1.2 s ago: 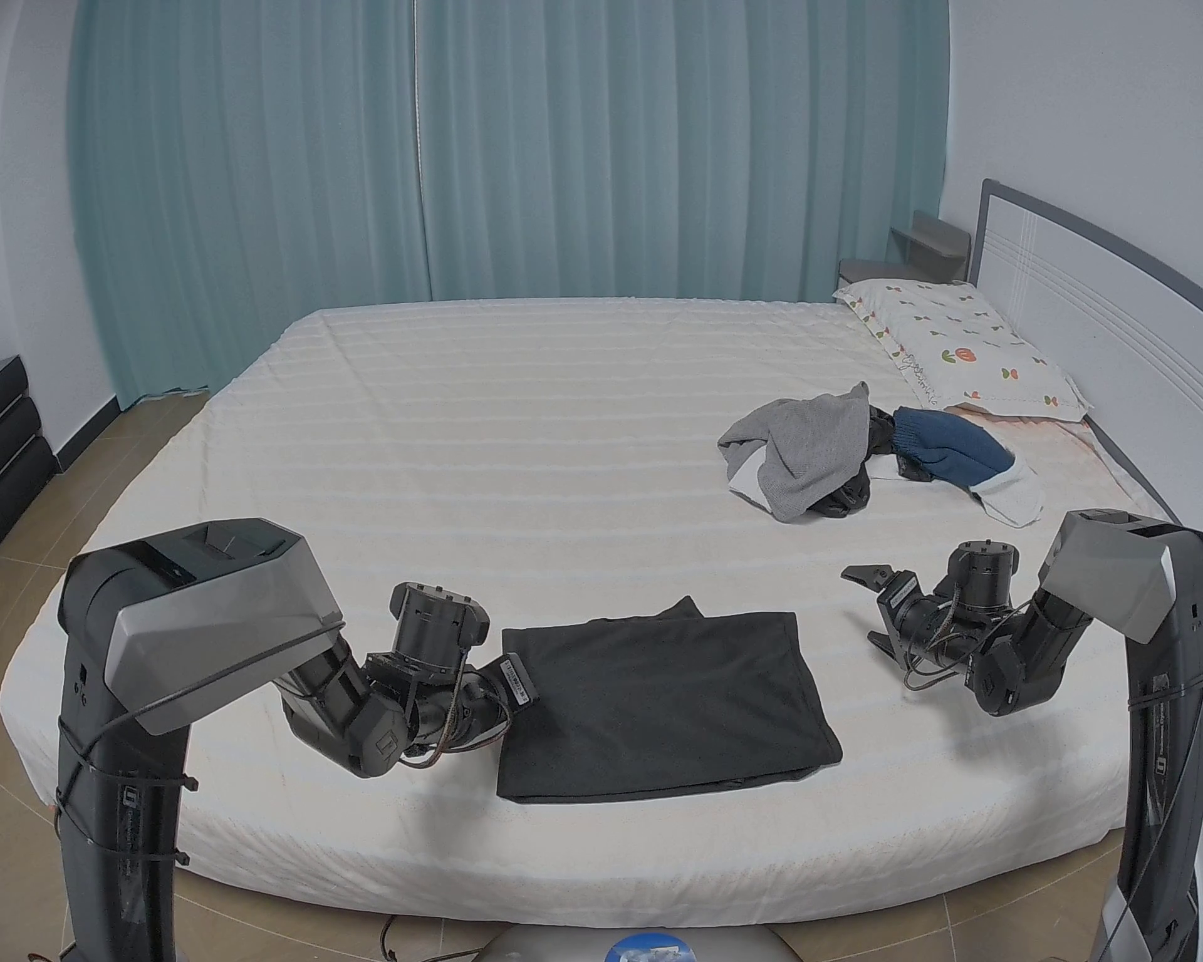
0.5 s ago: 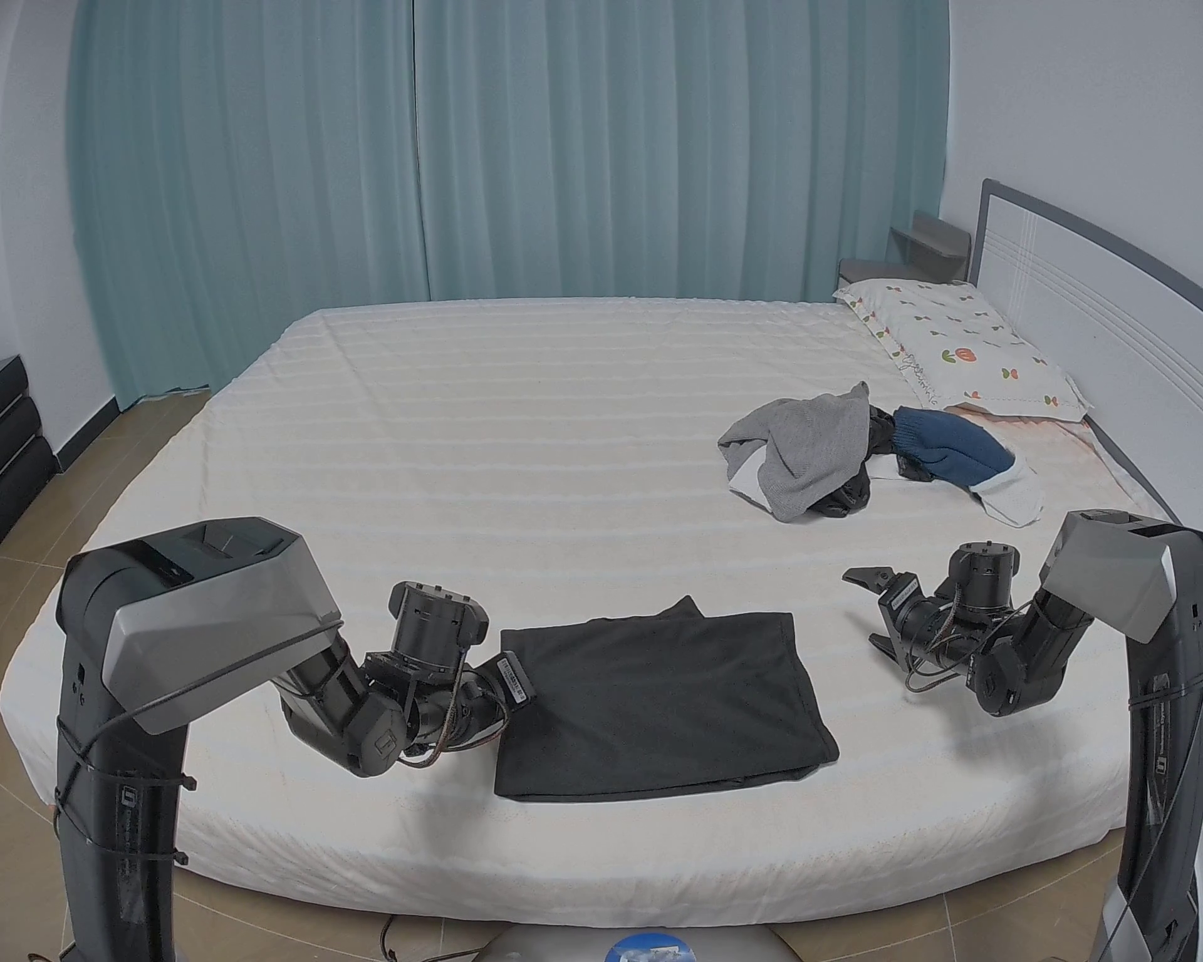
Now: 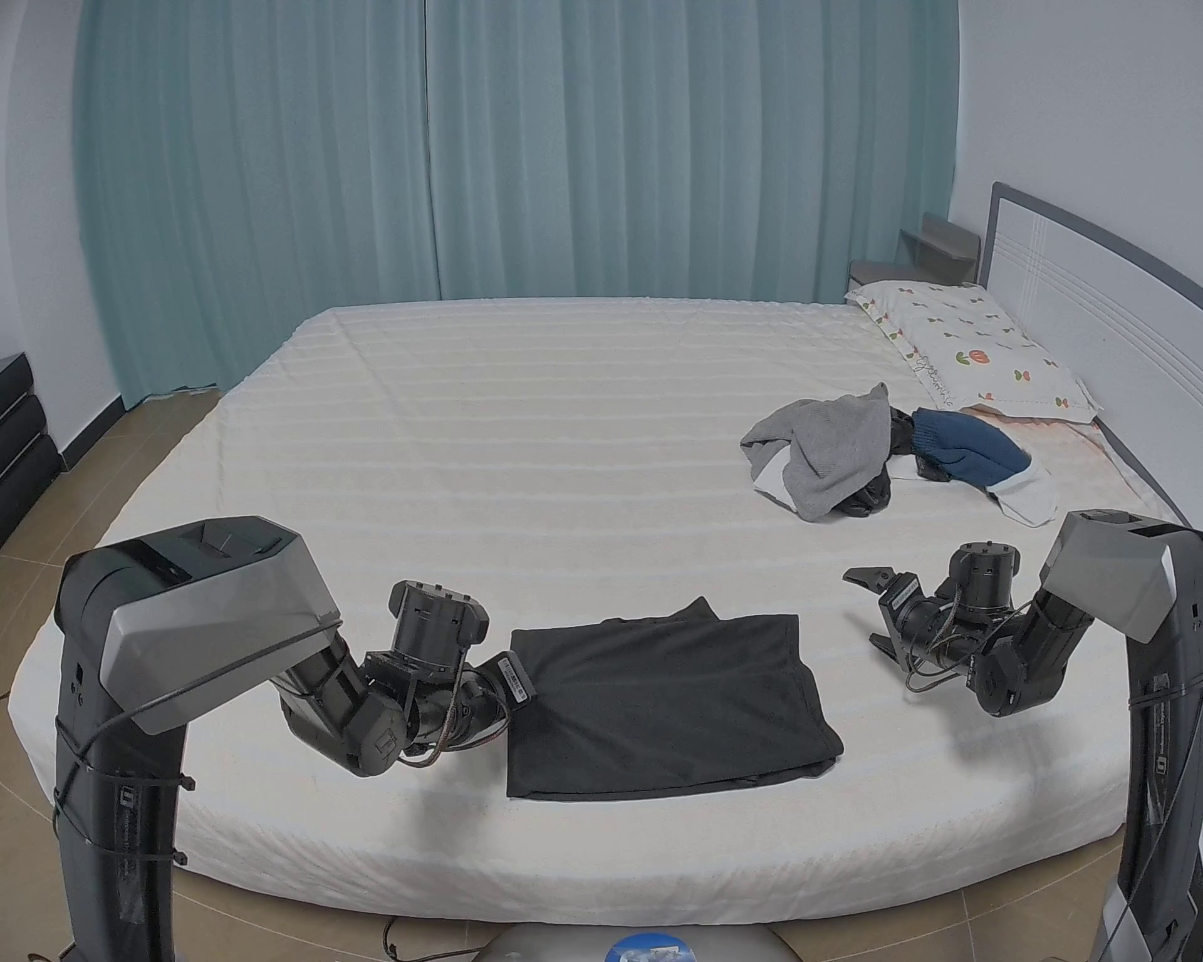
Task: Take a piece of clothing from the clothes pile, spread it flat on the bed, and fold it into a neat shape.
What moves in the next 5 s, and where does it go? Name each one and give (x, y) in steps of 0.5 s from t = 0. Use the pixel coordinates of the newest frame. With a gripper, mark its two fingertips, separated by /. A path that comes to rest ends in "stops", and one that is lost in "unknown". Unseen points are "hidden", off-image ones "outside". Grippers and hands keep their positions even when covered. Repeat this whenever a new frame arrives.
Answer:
robot's left gripper: (513, 692)/(518, 689) (513, 692)/(518, 689) (512, 692)/(518, 689) (515, 697)/(520, 694) (512, 703)/(526, 695) (482, 714)/(551, 673) (457, 677)/(519, 625) (409, 623)/(471, 561) (242, 511)/(304, 440) (24, 547)/(78, 509) outside
robot's right gripper: (850, 569)/(874, 629) (851, 570)/(875, 630) (851, 570)/(874, 630) (850, 570)/(874, 630) (850, 570)/(874, 631) (850, 570)/(874, 631) (840, 583)/(868, 643) (834, 569)/(876, 631) (978, 562)/(1035, 594) (1099, 657)/(1152, 648) (1120, 820)/(1190, 751)

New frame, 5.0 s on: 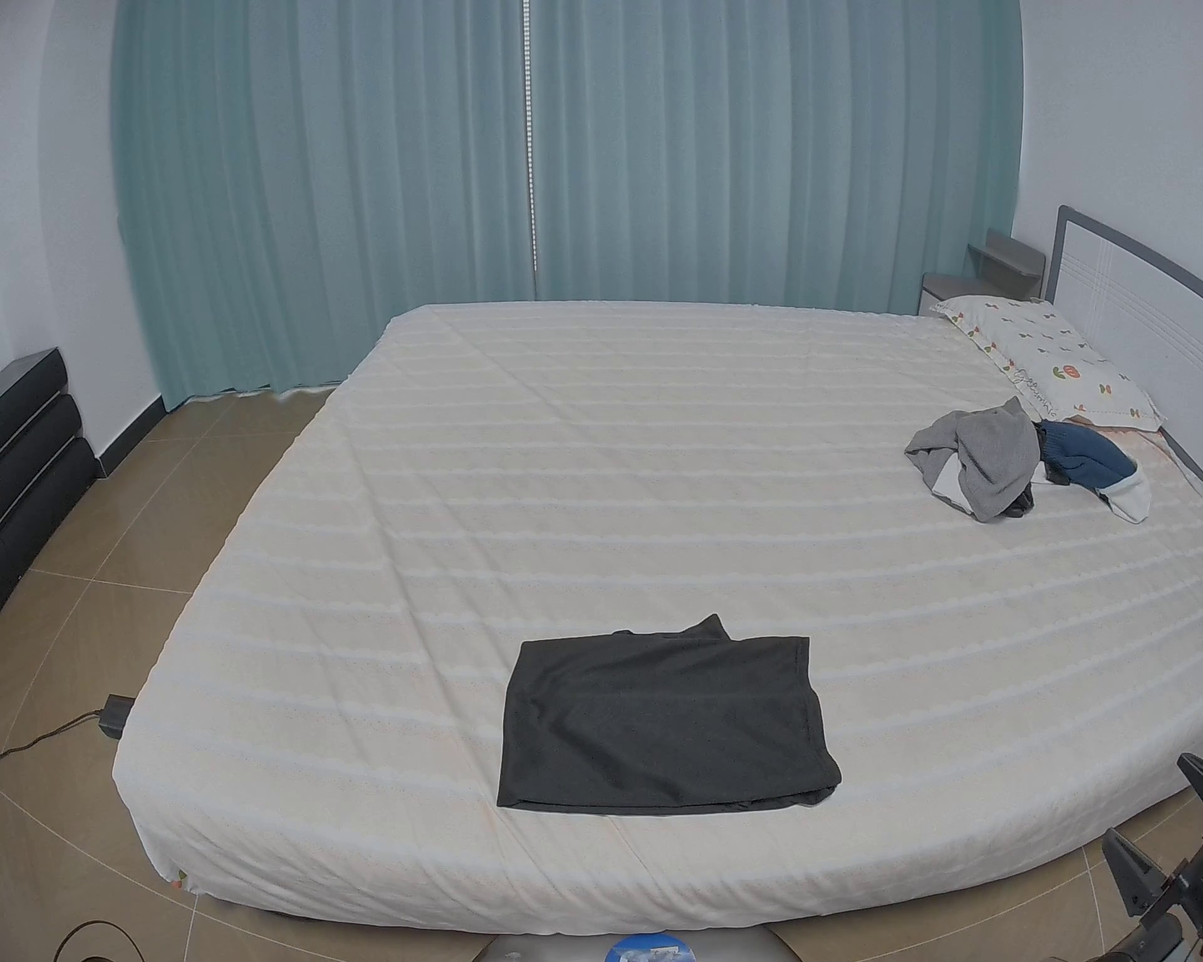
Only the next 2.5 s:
robot's left gripper: outside outside (32, 781)/(118, 826) (69, 795)/(158, 864) (65, 799)/(155, 859) (74, 806)/(162, 865)
robot's right gripper: (1120, 820)/(1190, 751) (1136, 795)/outside (1138, 800)/outside (1123, 819)/(1188, 771) (1128, 812)/(1202, 749) (1115, 825)/(1184, 775)

